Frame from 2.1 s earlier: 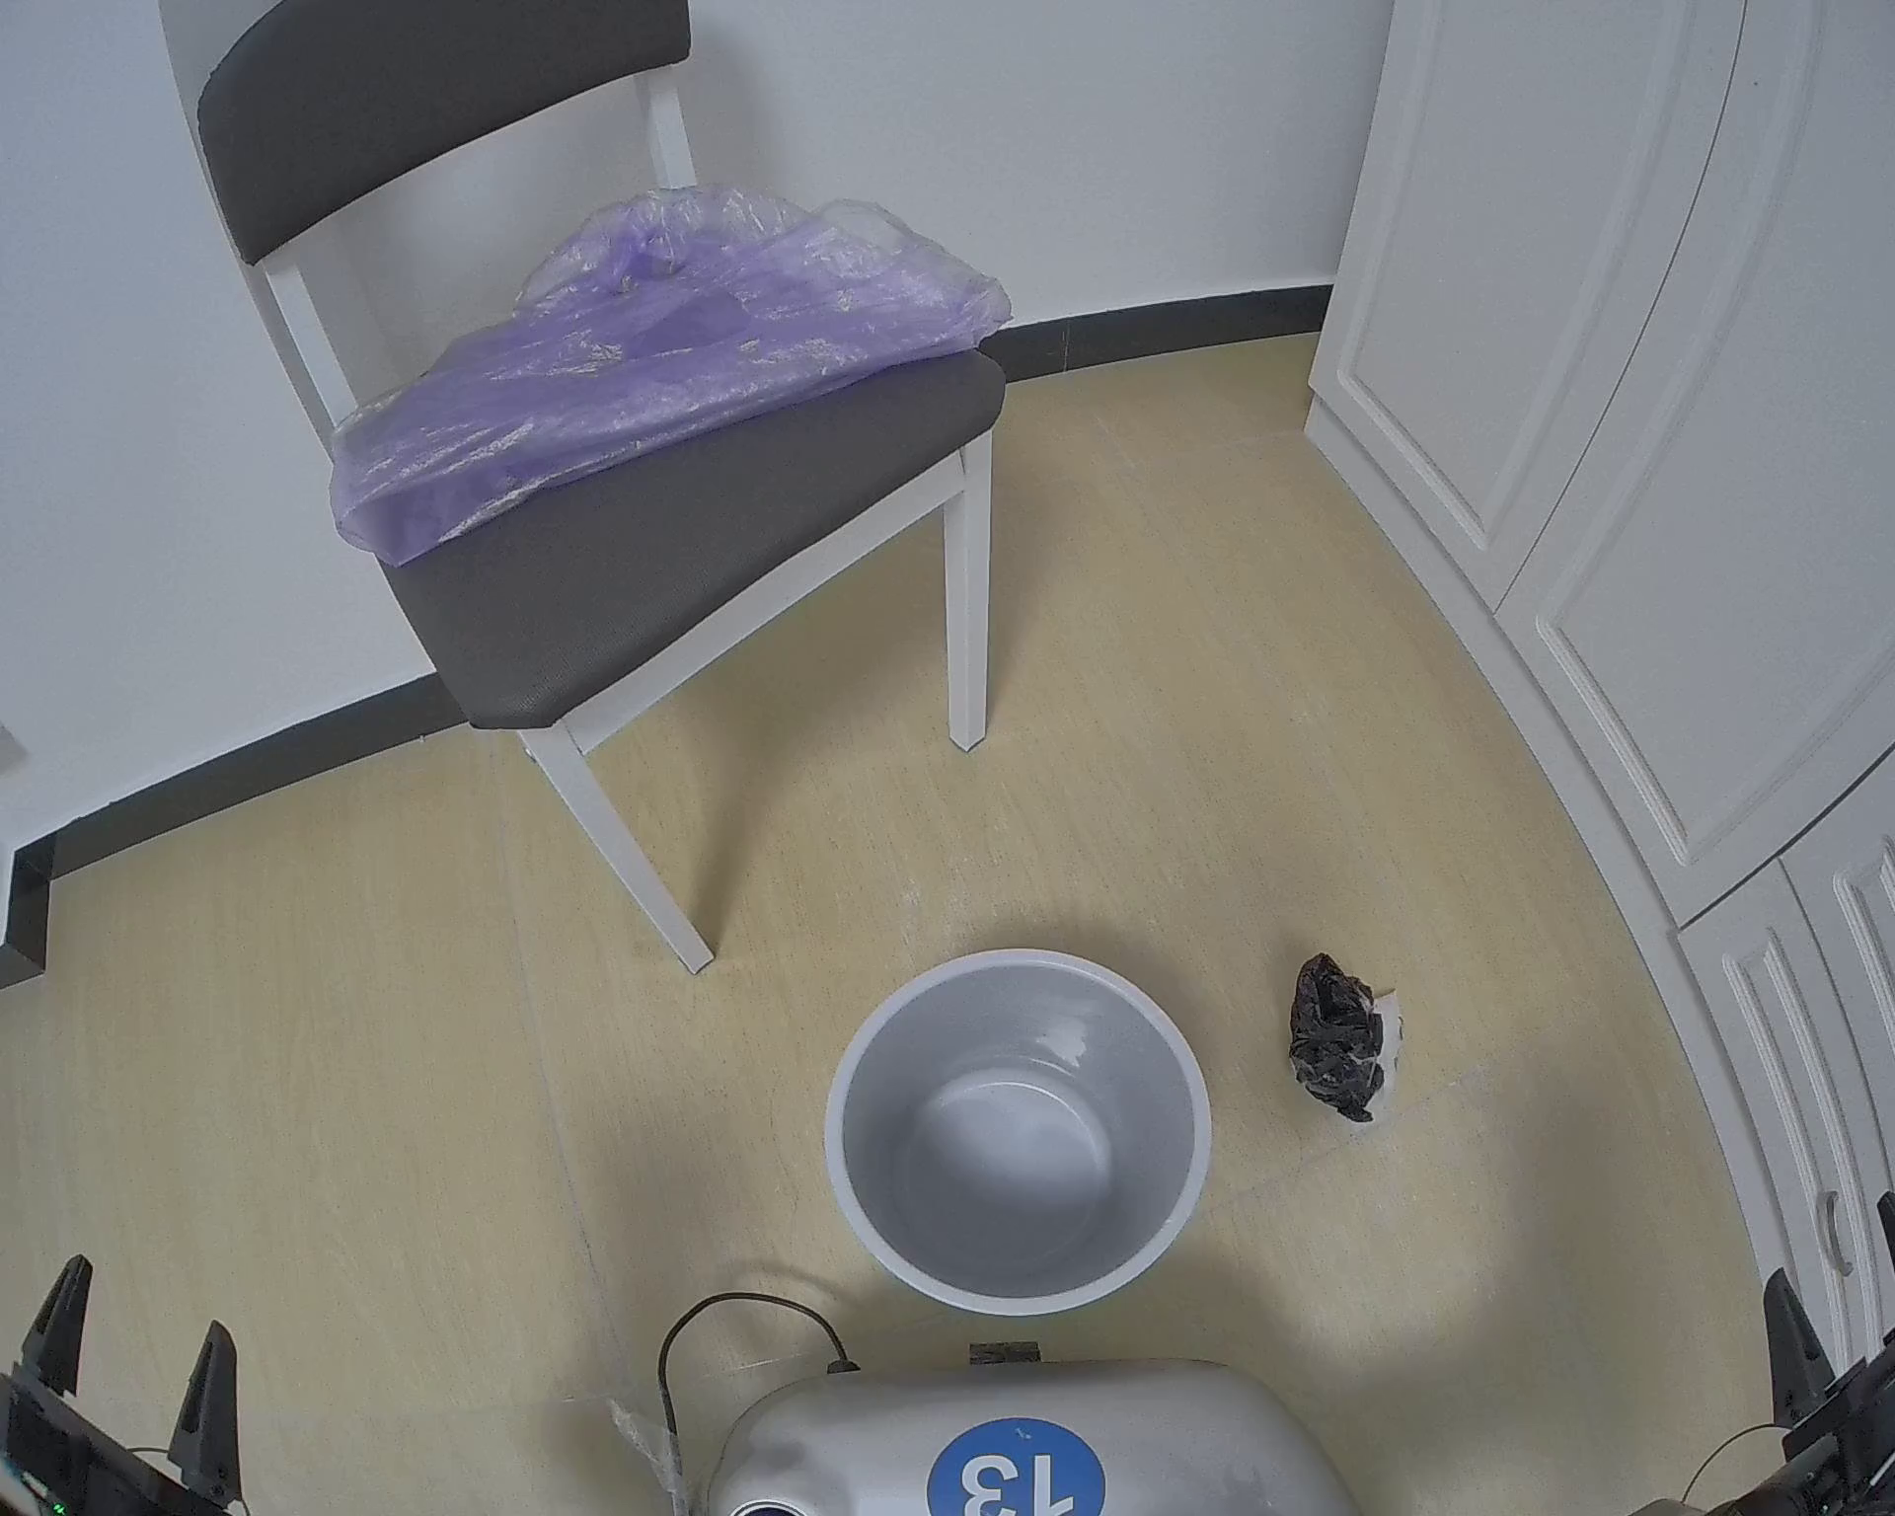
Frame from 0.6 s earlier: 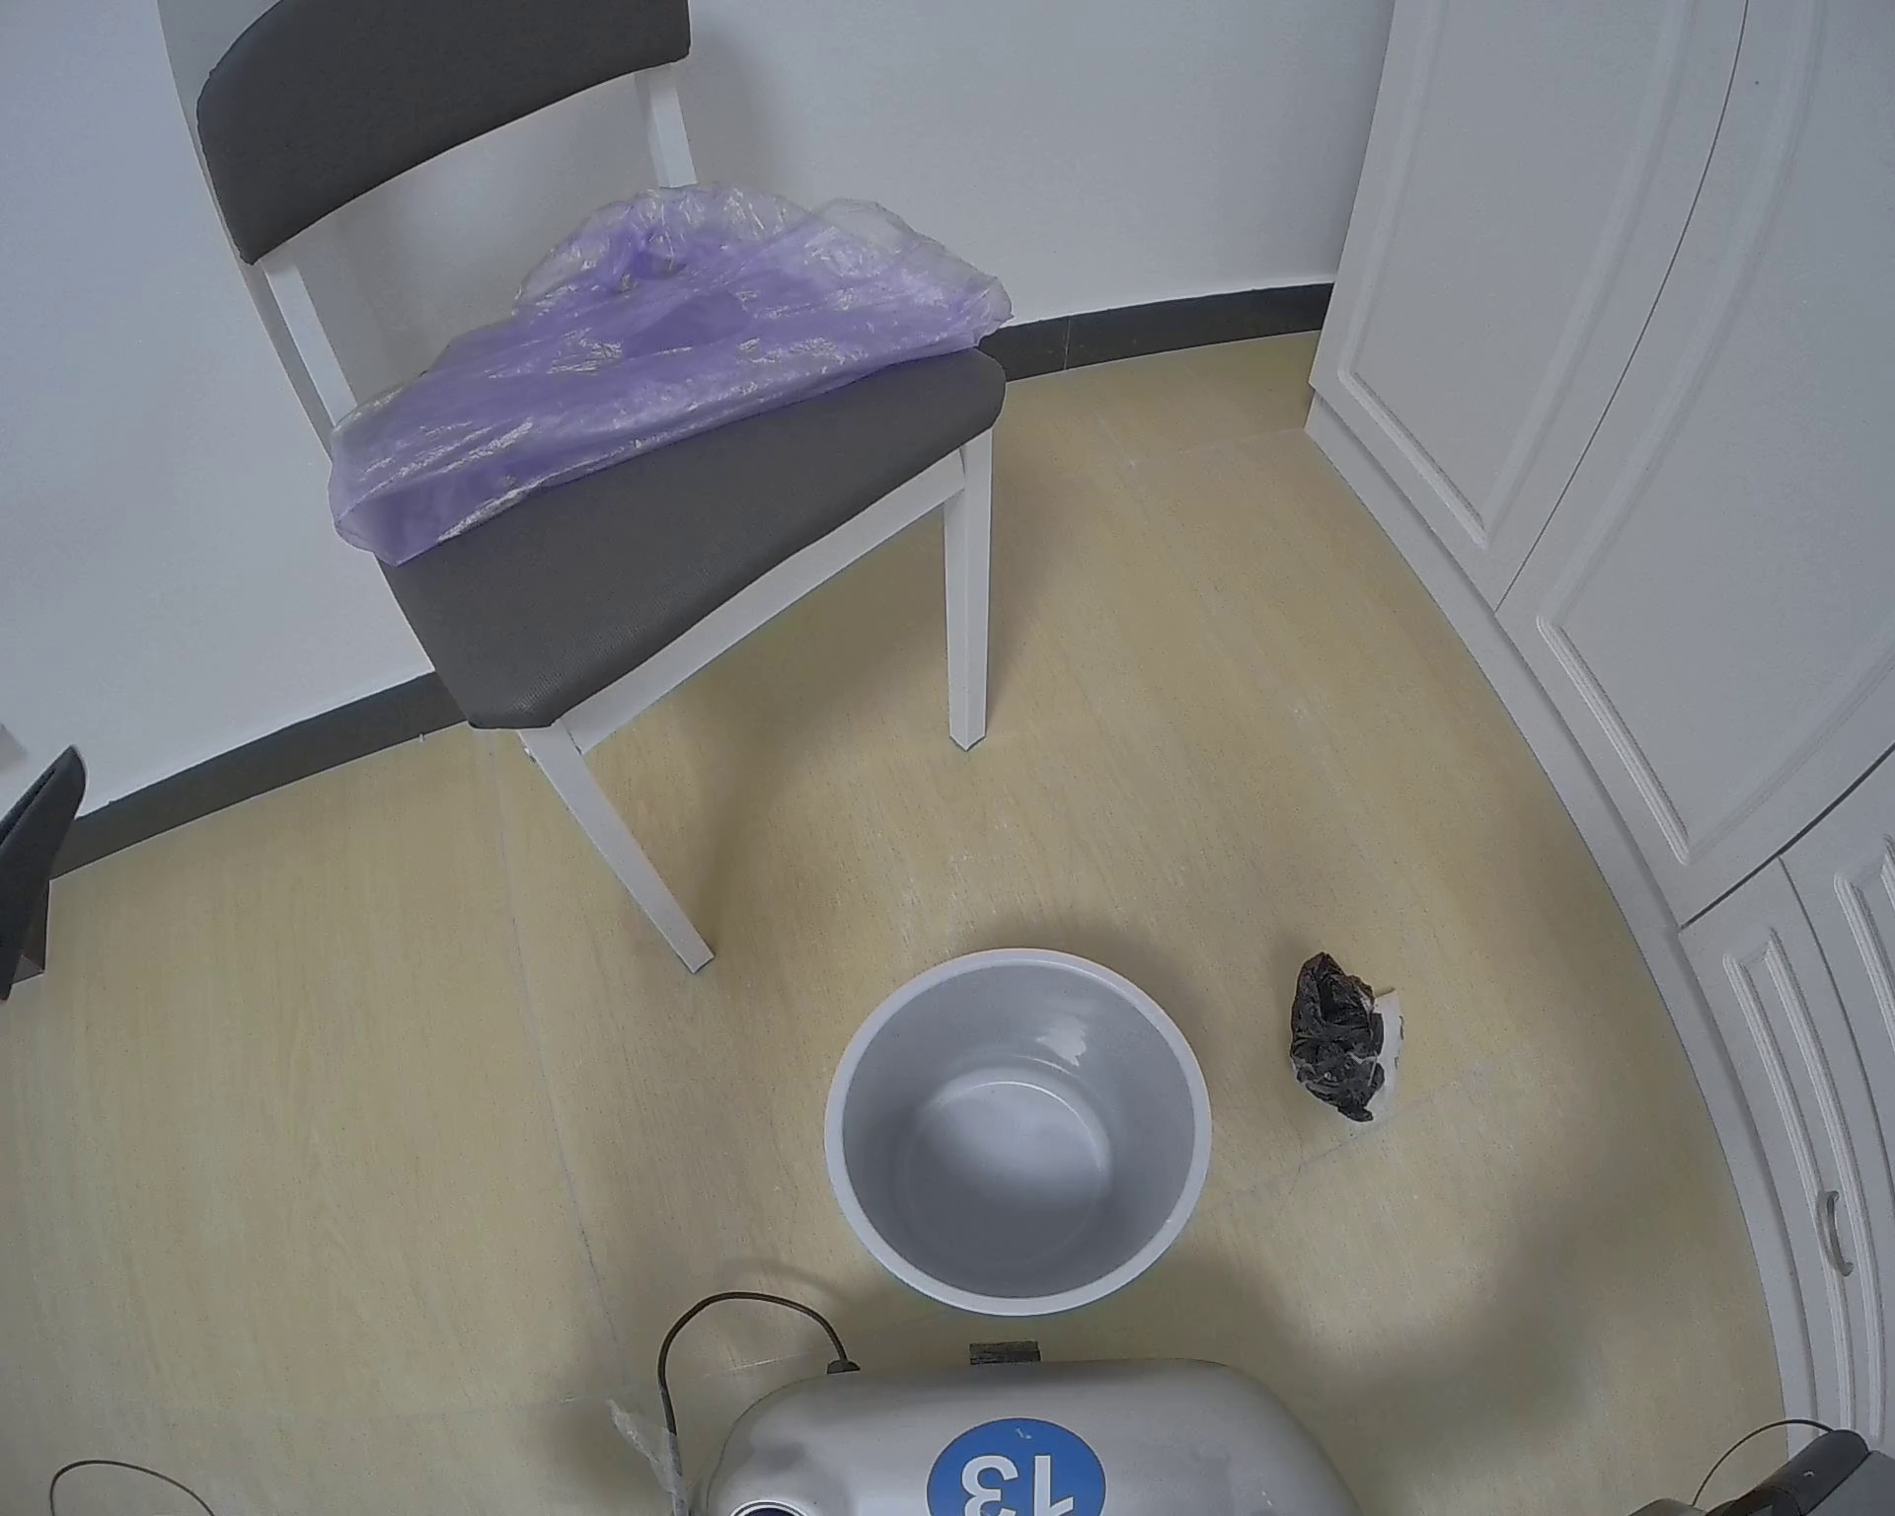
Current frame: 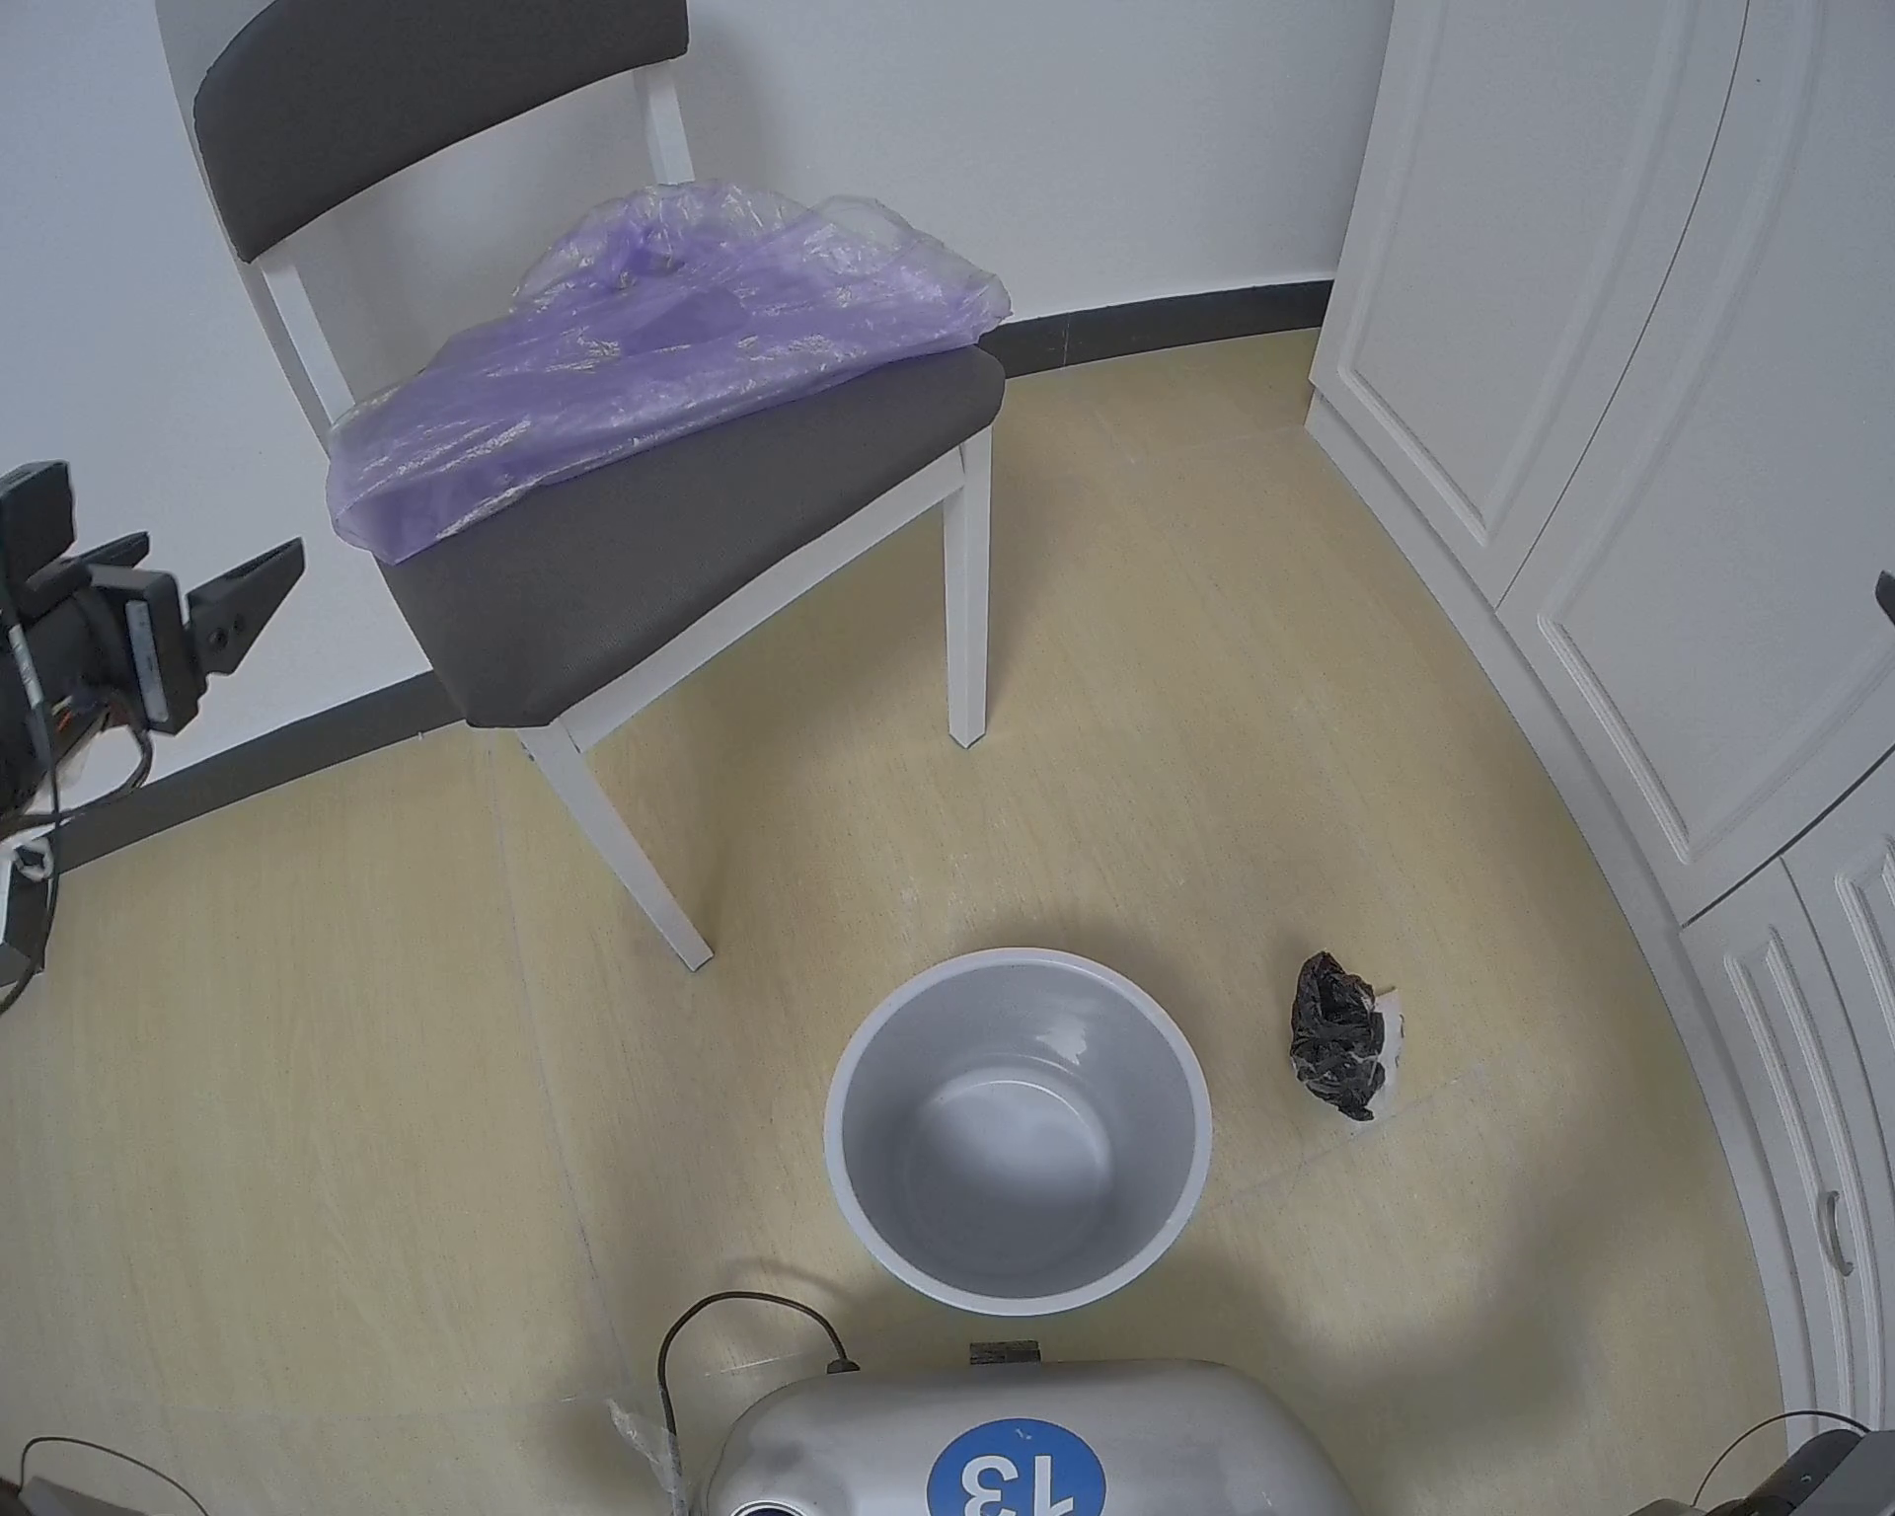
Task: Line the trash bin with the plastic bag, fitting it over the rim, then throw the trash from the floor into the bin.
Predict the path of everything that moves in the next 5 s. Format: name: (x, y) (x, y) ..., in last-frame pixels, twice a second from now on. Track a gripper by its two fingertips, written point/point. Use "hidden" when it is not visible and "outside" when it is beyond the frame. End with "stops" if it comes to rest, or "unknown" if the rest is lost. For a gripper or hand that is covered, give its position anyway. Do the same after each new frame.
purple plastic bag: (657, 358) (657, 358) (657, 358) (657, 358) (659, 356) (665, 344) (676, 328) (693, 305) (749, 314) (749, 422) (764, 466)
robot's left gripper: (173, 534)/(322, 550) (269, 511)/(416, 536) (289, 502)/(427, 533) (286, 486)/(417, 513) (300, 480)/(401, 497) (350, 454)/(357, 454) (391, 342)/(399, 343) (469, 223)/(479, 223) (515, 130)/(527, 130) (565, 1)/(578, 1) outside
robot's right gripper: (1877, 592)/outside (1809, 670)/(1890, 729) (1803, 679)/(1882, 735) (1802, 677)/(1882, 734) (1799, 680)/(1879, 738) (1785, 713)/(1866, 761) (1802, 764)/(1885, 798) (1808, 729)/(1883, 759) (1741, 758)/(1823, 762) (1655, 738)/(1740, 750) (1566, 739)/(1662, 748)

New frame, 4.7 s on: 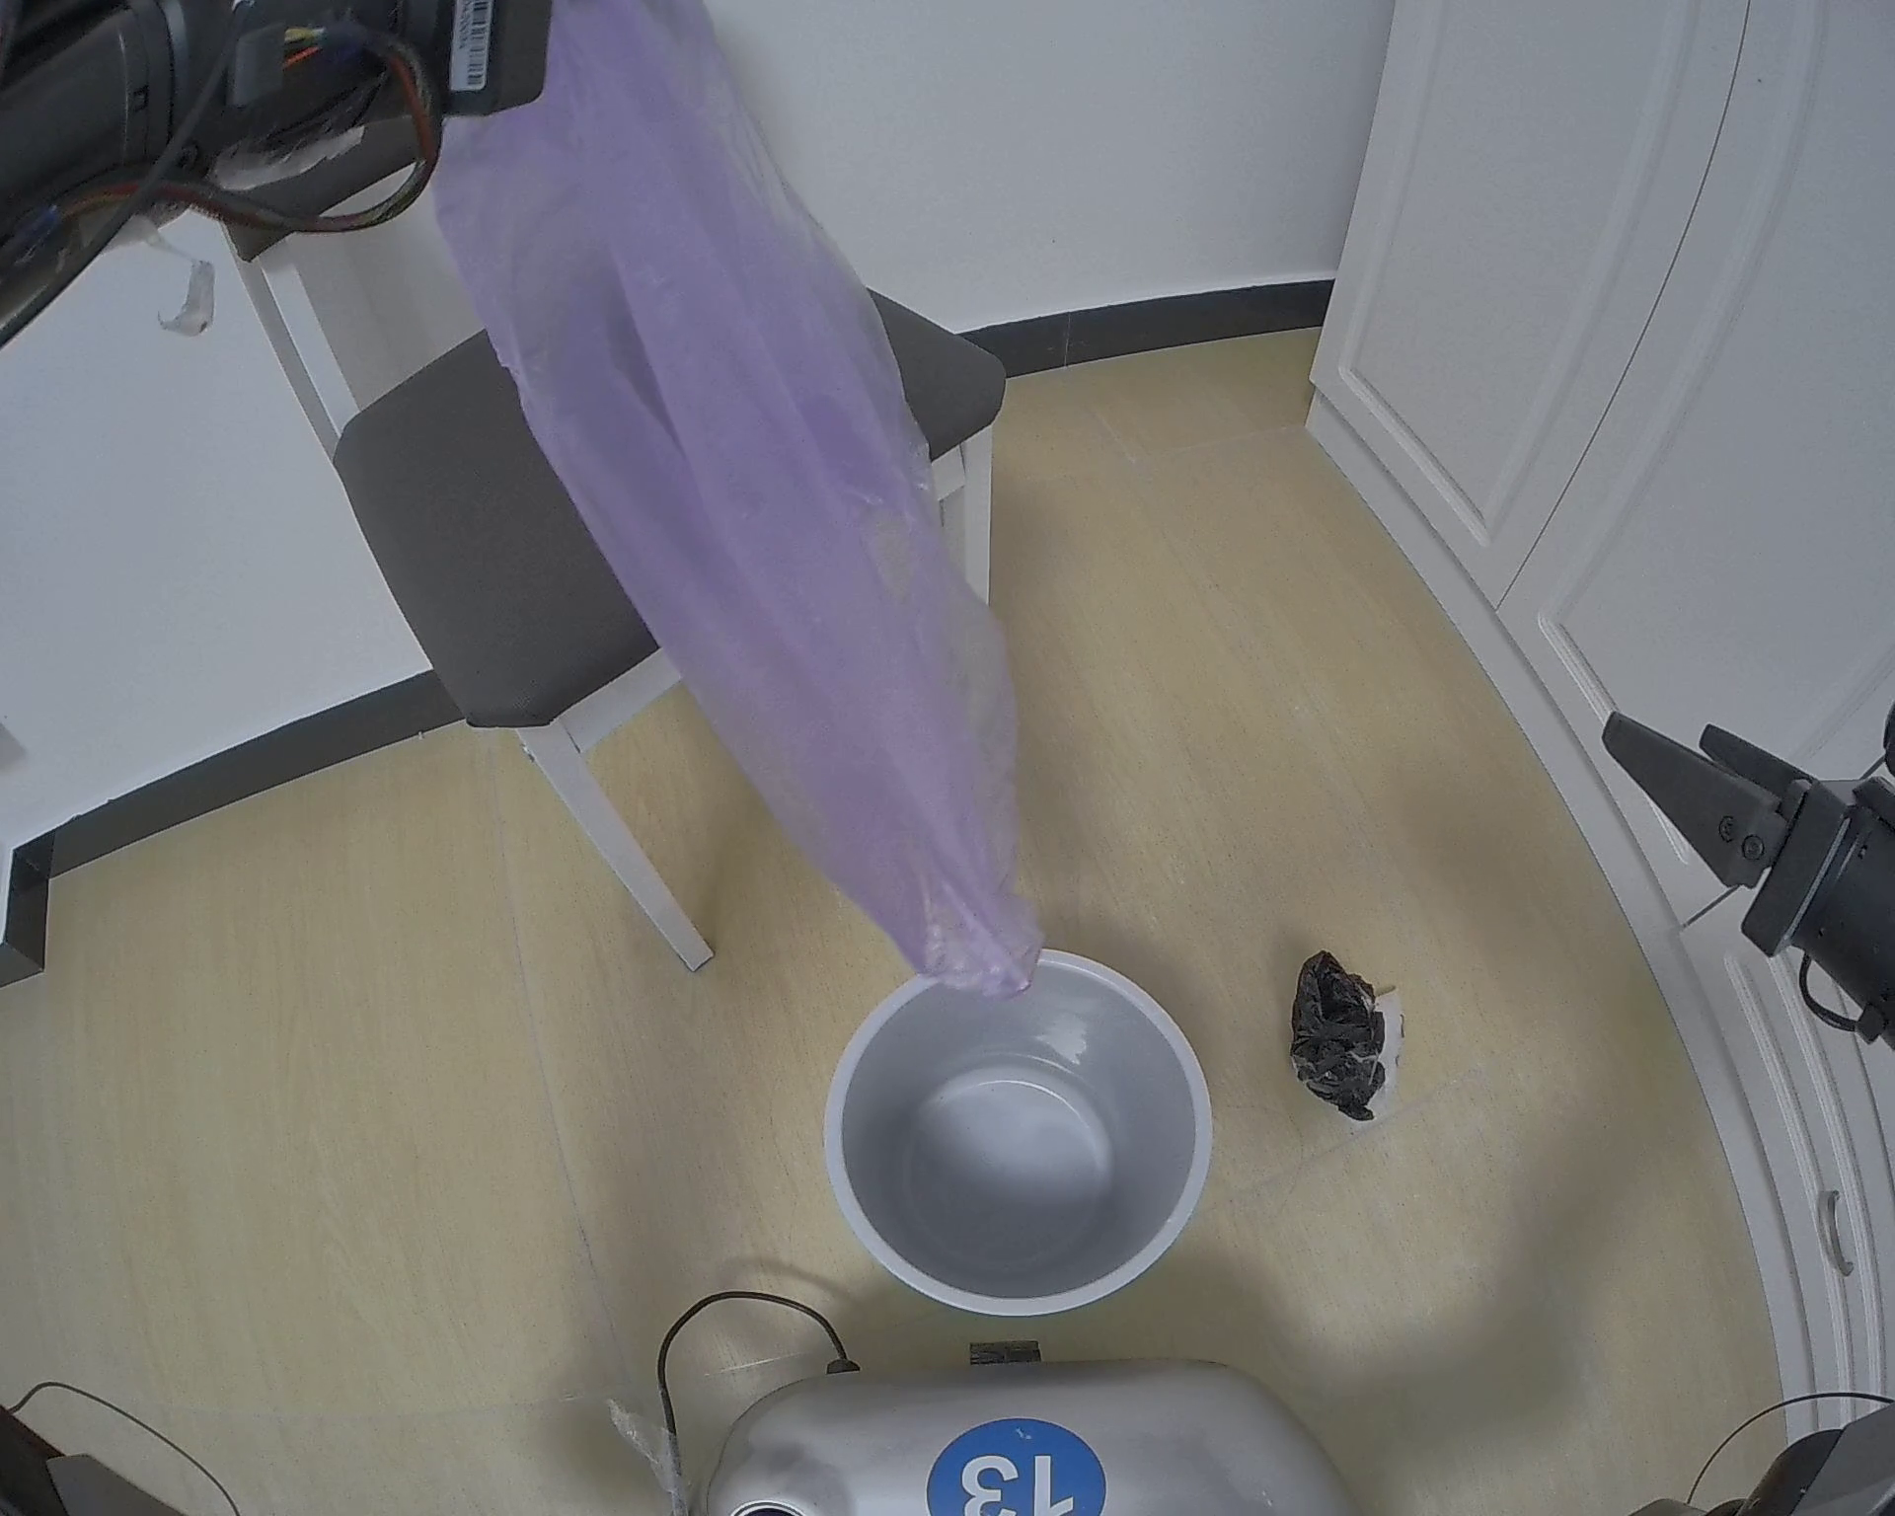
purple plastic bag: (749, 465) (775, 466) (800, 468) (846, 449) (896, 484) (808, 527) (704, 555) (628, 566) (664, 556) (727, 540) (791, 524)
robot's left gripper: outside outside outside outside outside (668, 42)/(683, 45) (603, 75)/(617, 77) (616, 77)/(630, 79) (624, 63)/(638, 65) (649, 59)/(663, 61) (664, 60)/(678, 62)
robot's right gripper: (1617, 722)/(1706, 737) (1510, 777)/(1610, 779) (1340, 969)/(1484, 919) (1288, 1034)/(1450, 947) (1297, 1090)/(1455, 996) (1309, 1070)/(1472, 987) (1195, 1008)/(1382, 935) (1068, 1079)/(1270, 985) (999, 1113)/(1206, 1015) (847, 1170)/(1067, 1066) (854, 1077)/(1055, 1011)

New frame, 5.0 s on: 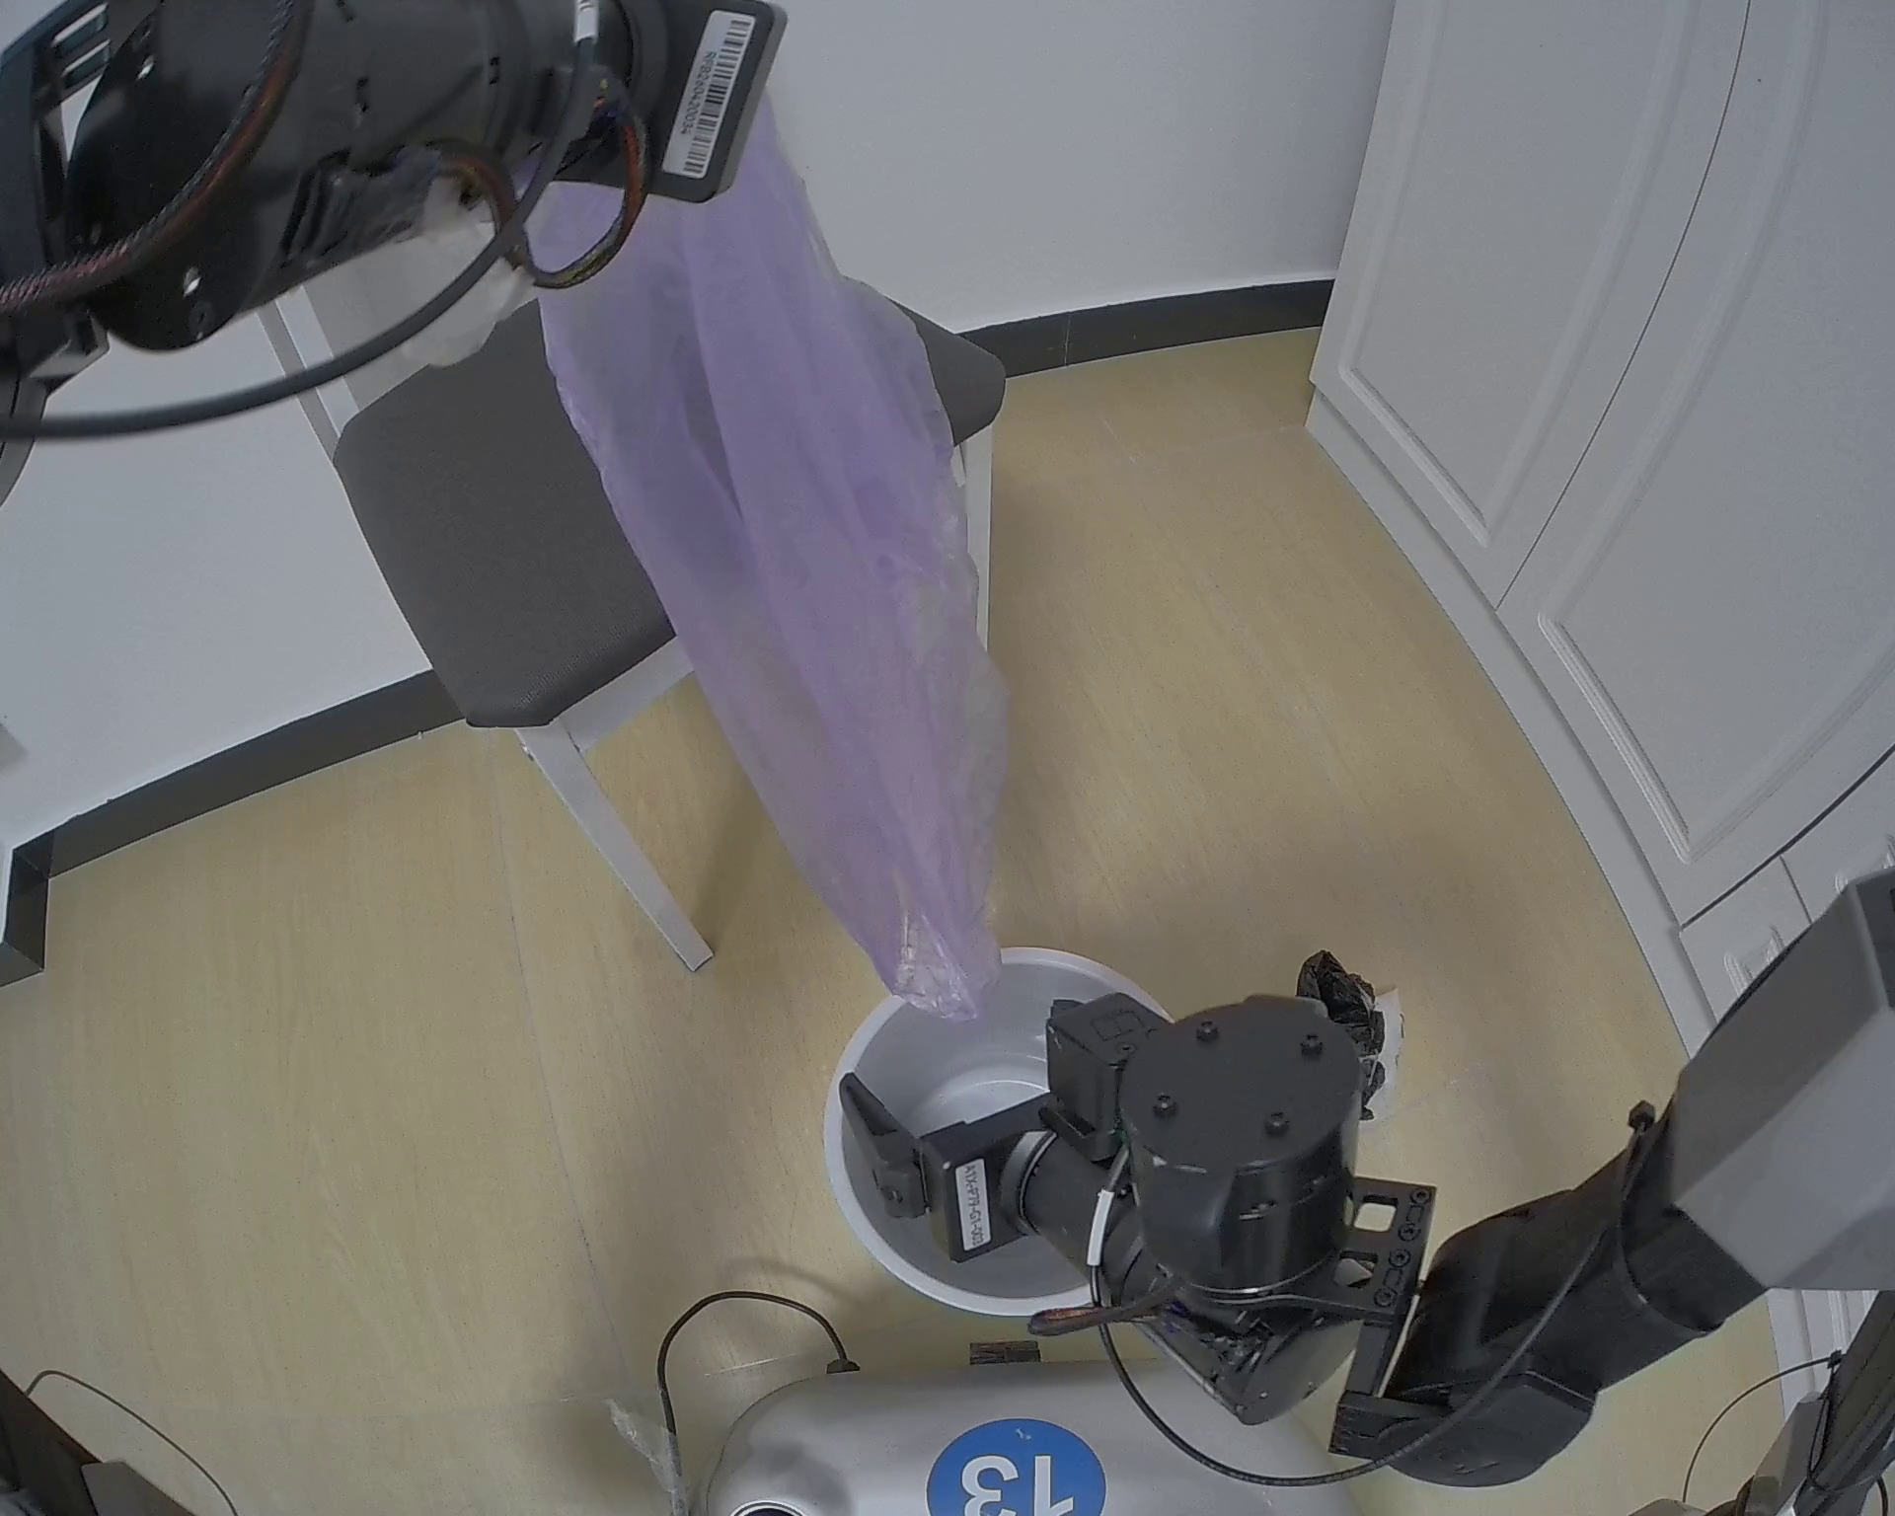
purple plastic bag: (791, 524) (756, 518) (721, 512) (693, 513) (689, 512) (716, 471) (709, 476) (696, 479) (718, 482) (792, 530) (847, 641)
robot's left gripper: (664, 60)/(678, 62) (659, 54)/(673, 57) (653, 37)/(668, 40) (645, 31)/(660, 33) (636, 29)/(650, 30) (623, 42)/(638, 43) (601, 31)/(615, 33) (583, 17)/(597, 17) (577, 27)/(592, 27) (555, 208)/(568, 212) (573, 314)/(585, 318)
robot's right gripper: (854, 1077)/(1055, 1011) (907, 986)/(1107, 936) (837, 985)/(1041, 935) (785, 984)/(989, 935) (766, 983)/(964, 937) (858, 822)/(1047, 807) (853, 852)/(1041, 839) (863, 873)/(1046, 860) (931, 864)/(981, 861) (1090, 814)/(1099, 814) (1236, 786)/(1245, 785)

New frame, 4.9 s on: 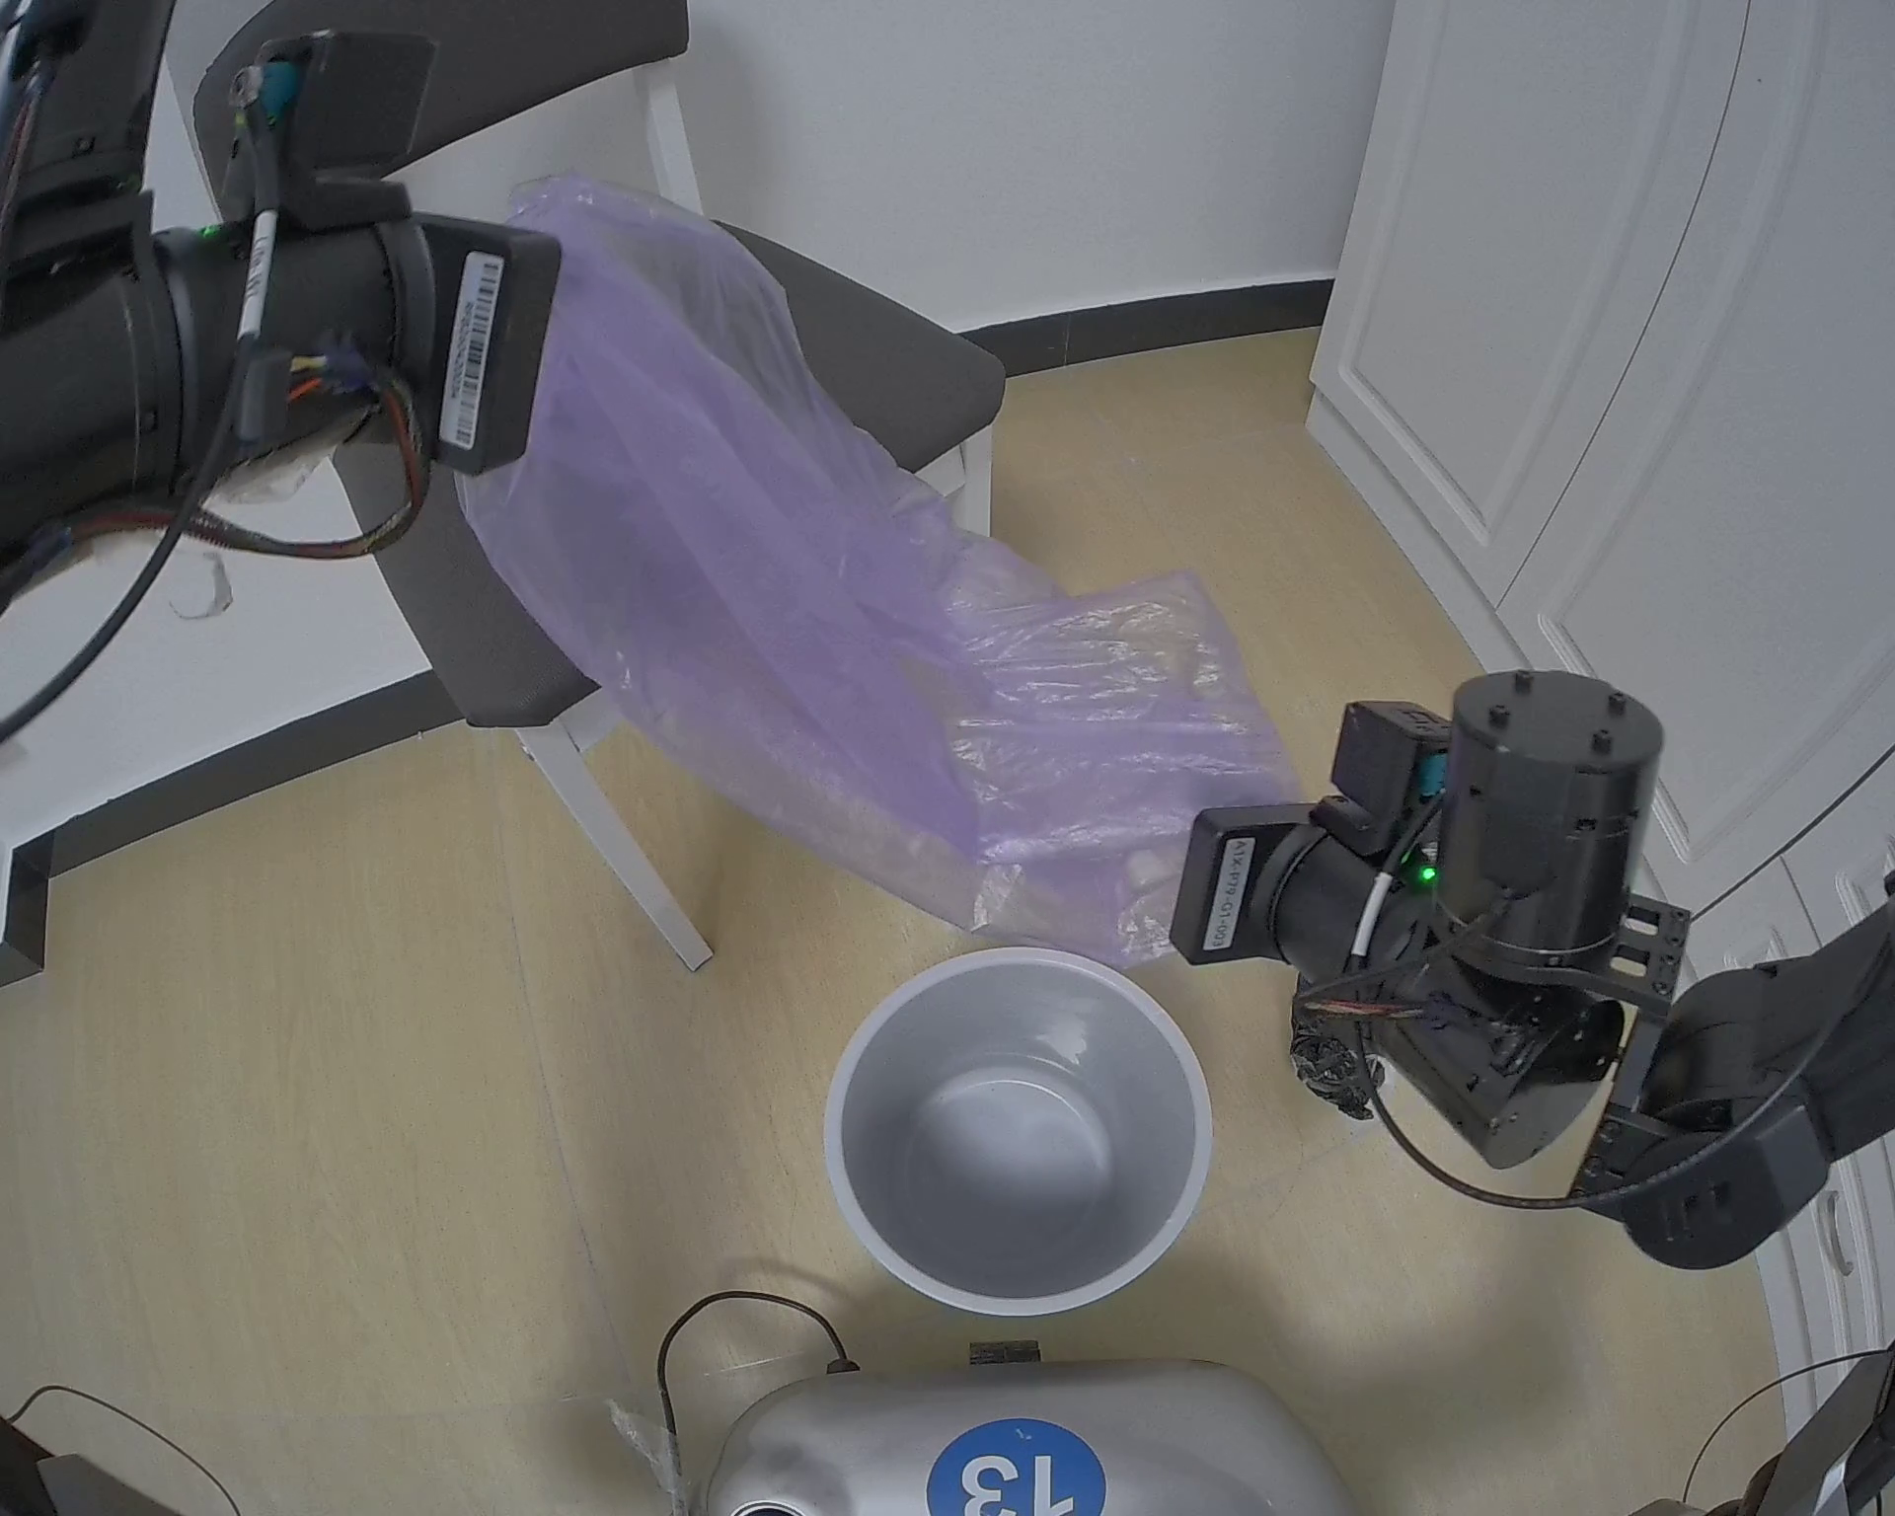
purple plastic bag: (838, 613) (884, 752) (954, 959) (1014, 1090) (1023, 1102) (1022, 1096) (1020, 1098) (1014, 1093) (1021, 1063) (1020, 1041) (1007, 1036)
robot's left gripper: (576, 289)/(589, 293) (534, 470)/(546, 473) (525, 865)/(536, 872) (725, 991)/(736, 998) (827, 1044)/(837, 1050) (867, 965)/(875, 968) (842, 960)/(850, 963) (832, 965)/(840, 968) (832, 932)/(840, 935) (828, 919)/(837, 922) (759, 904)/(767, 905)
robot's right gripper: (1216, 782)/(1225, 782) (1326, 861)/(1335, 860) (1430, 1006)/(1438, 1002) (1342, 1073)/(1350, 1067) (1218, 1153)/(1226, 1147) (1236, 1069)/(1243, 1064) (1229, 1079)/(1236, 1075) (1230, 1092)/(1236, 1088) (1231, 1073)/(1238, 1069) (1247, 1063)/(1253, 1058) (1265, 1027)/(1272, 1023)

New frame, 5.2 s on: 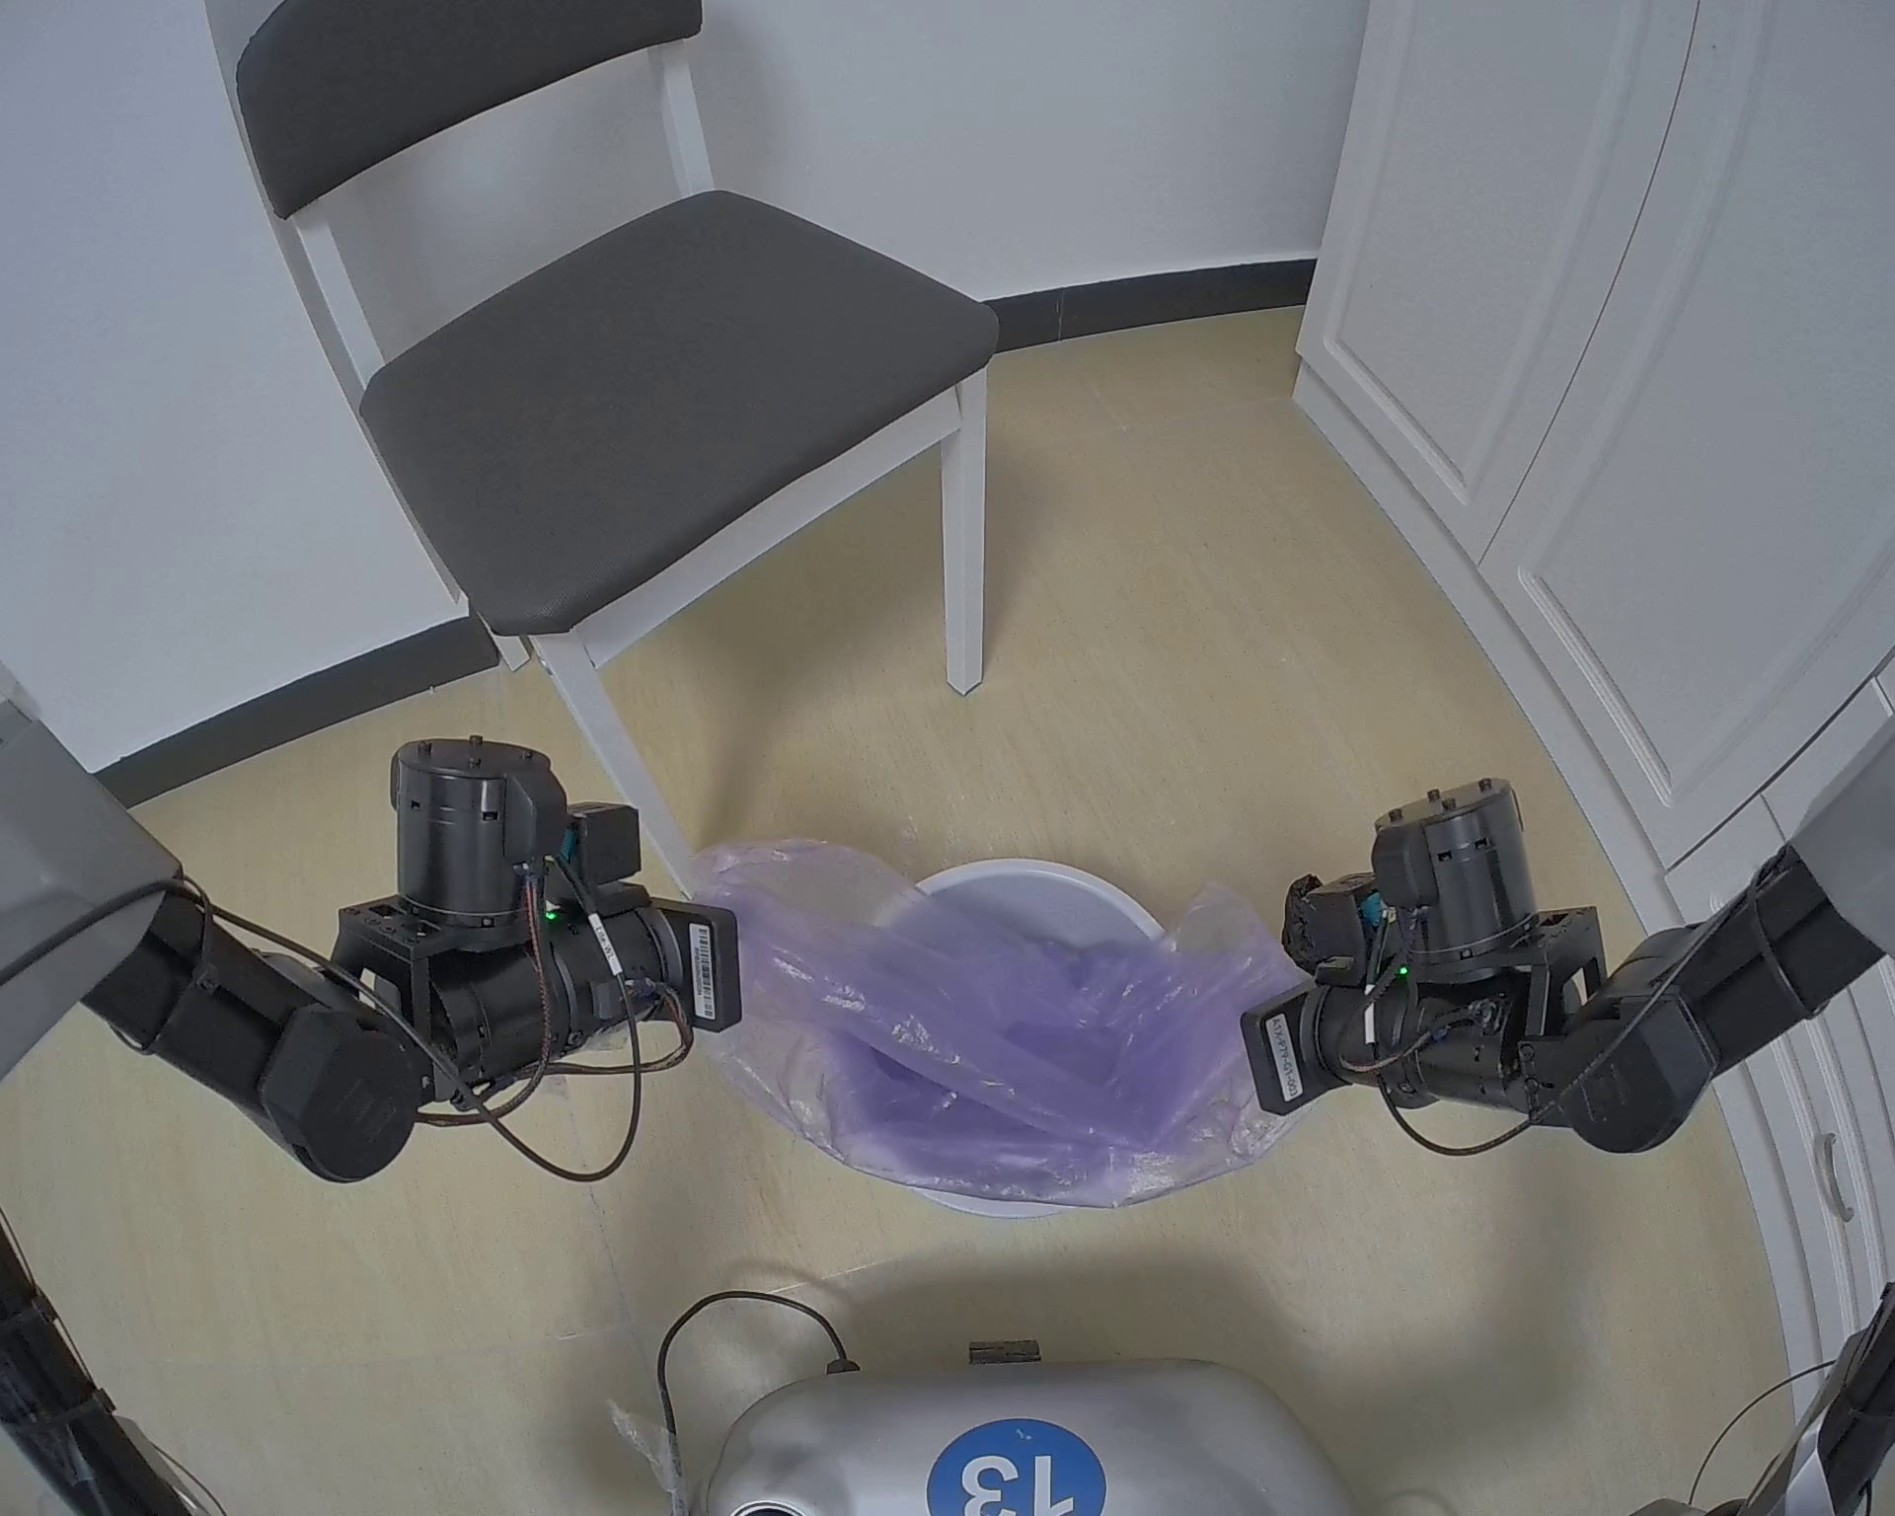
purple plastic bag: (1001, 1036) (991, 1083) (987, 1104) (981, 1143) (983, 1141) (987, 1127) (993, 1118) (999, 1119) stops
robot's left gripper: (740, 930)/(748, 931) (679, 1027)/(687, 1028) (651, 1063)/(659, 1065) (628, 1103)/(636, 1105) (670, 1046)/(678, 1047) (690, 1049)/(697, 1051) (714, 1061)/(721, 1063) (729, 1077)/(736, 1079) stops
robot's right gripper: (1245, 1014)/(1252, 1011) (1277, 1106)/(1284, 1102) (1299, 1121)/(1305, 1117) (1338, 1151)/(1344, 1146) (1294, 1121)/(1300, 1117) (1278, 1133)/(1285, 1130) (1292, 1140)/(1298, 1136) (1254, 1173)/(1357, 1098) (1299, 1167)/(1424, 1061) (1353, 1044)/(1483, 925) (1283, 1012)/(1406, 864)

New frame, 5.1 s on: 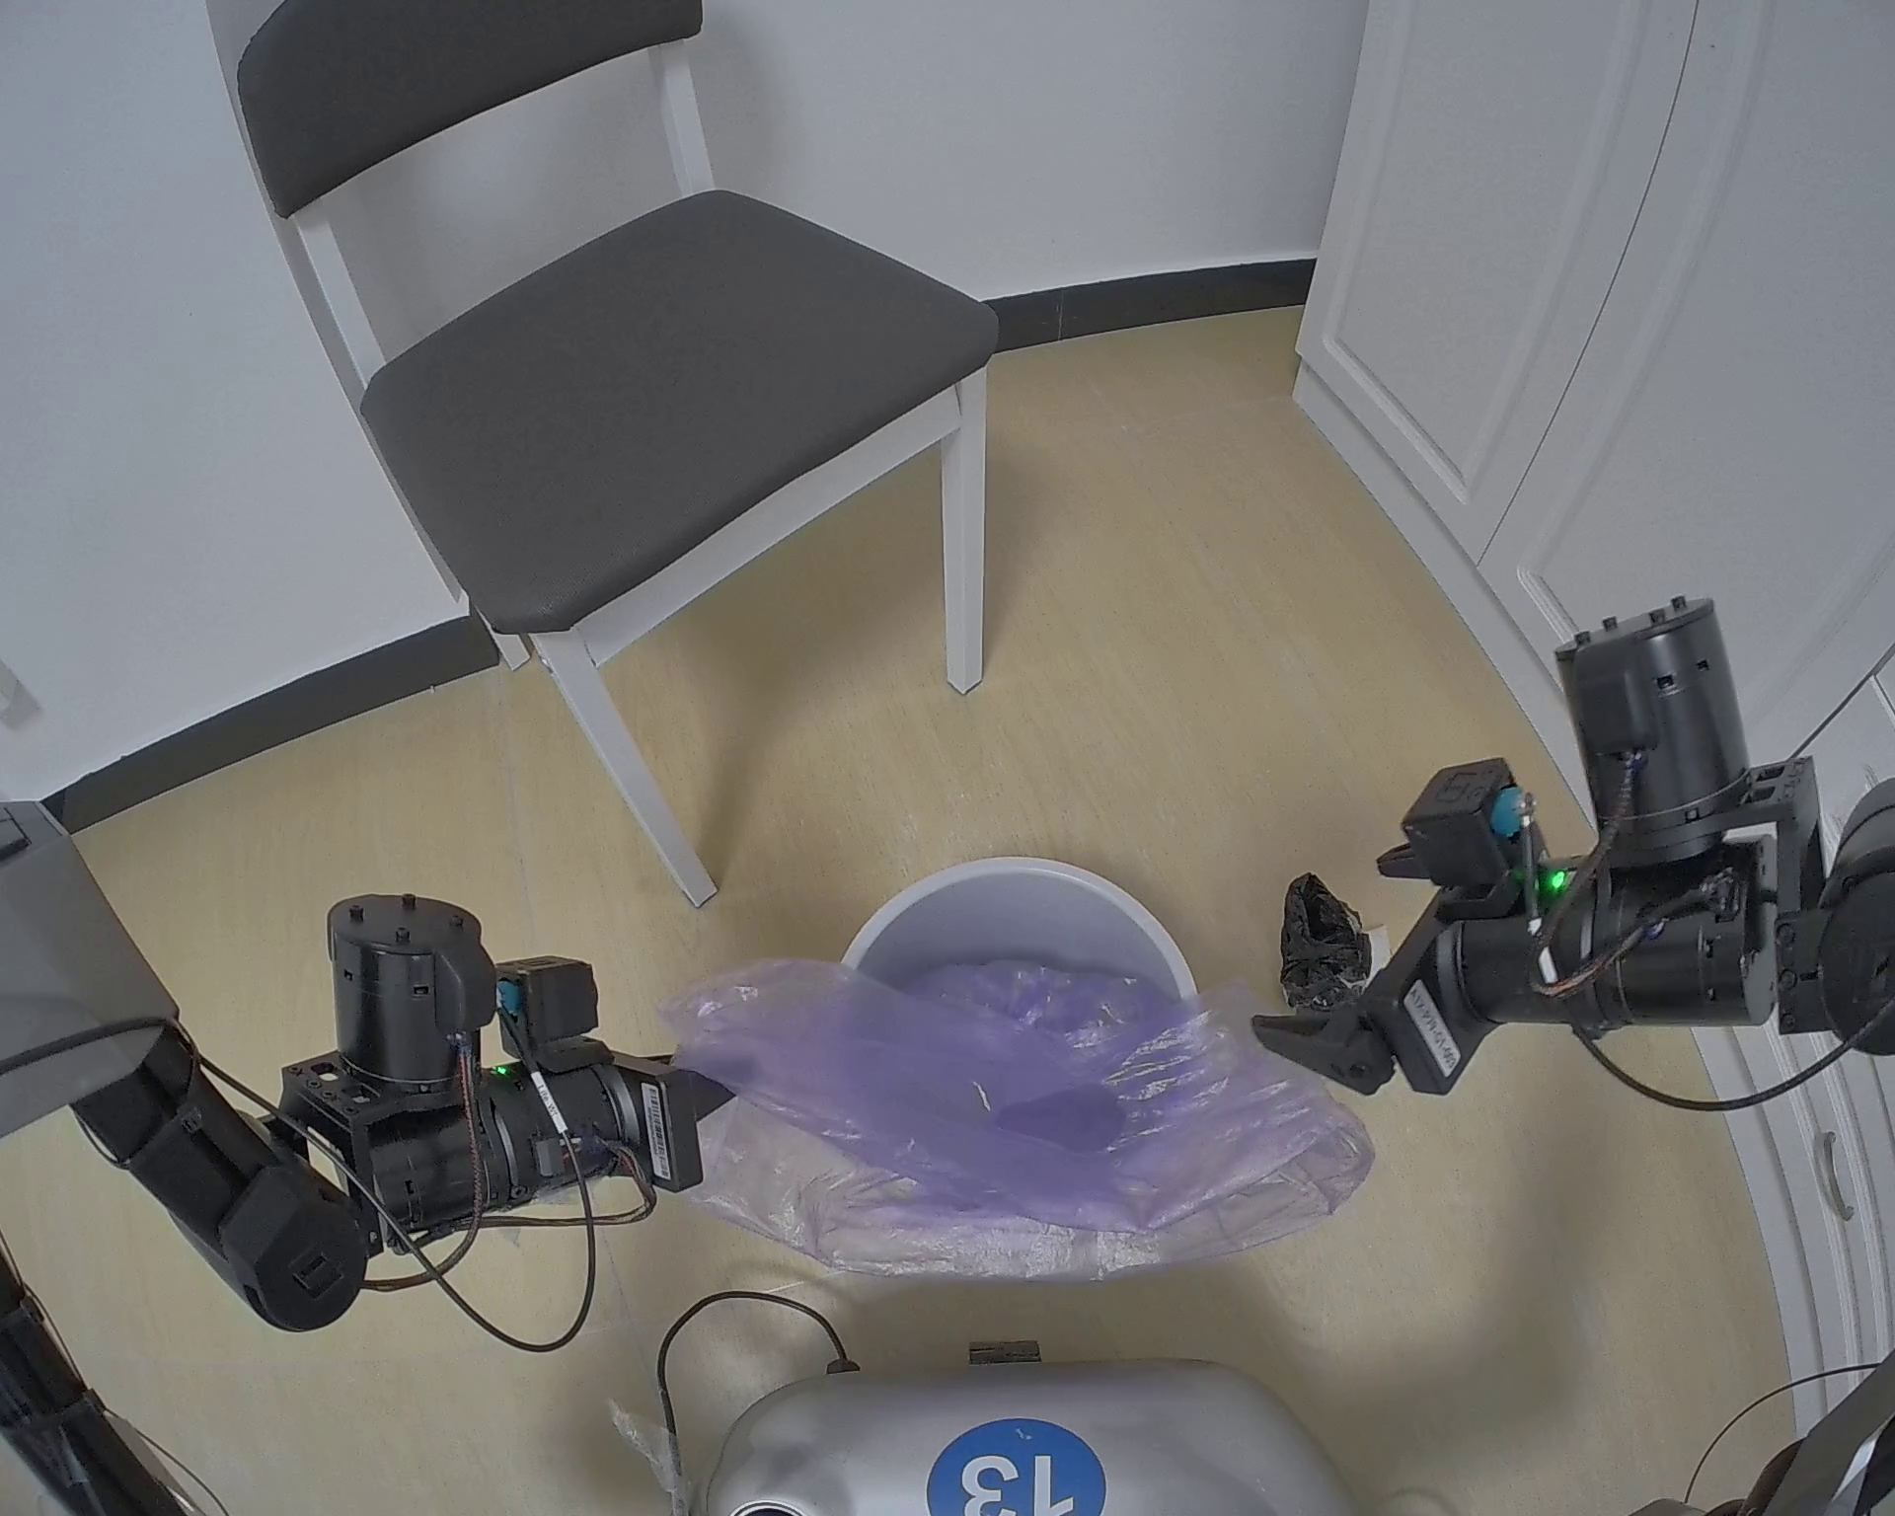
purple plastic bag: (1013, 1119) (1005, 1119) (1003, 1119) (1001, 1119) (1008, 1102) (1020, 1051) (1030, 998) (1066, 968) stops
robot's left gripper: (724, 1069)/(763, 1079) (664, 1055)/(795, 1086) (662, 1060)/(793, 1093) (659, 1056)/(790, 1091) (661, 1060)/(794, 1094) (676, 1057)/(810, 1090) (678, 1059)/(810, 1090) (673, 1059)/(805, 1090) (669, 1057)/(802, 1088) (666, 1043)/(799, 1073) (647, 1025)/(781, 1056)
robot's right gripper: (1251, 1033)/(1369, 878) (1087, 1182)/(1183, 1005) (1005, 1234)/(1105, 1074) (971, 1212)/(1028, 1131) (1044, 988)/(1049, 981) (1070, 862)/(1076, 857) (1104, 797)/(1109, 792) (1133, 758)/(1139, 753) (1082, 791)/(1194, 700) (1047, 997)/(1160, 853) (960, 1220)/(1048, 1055)

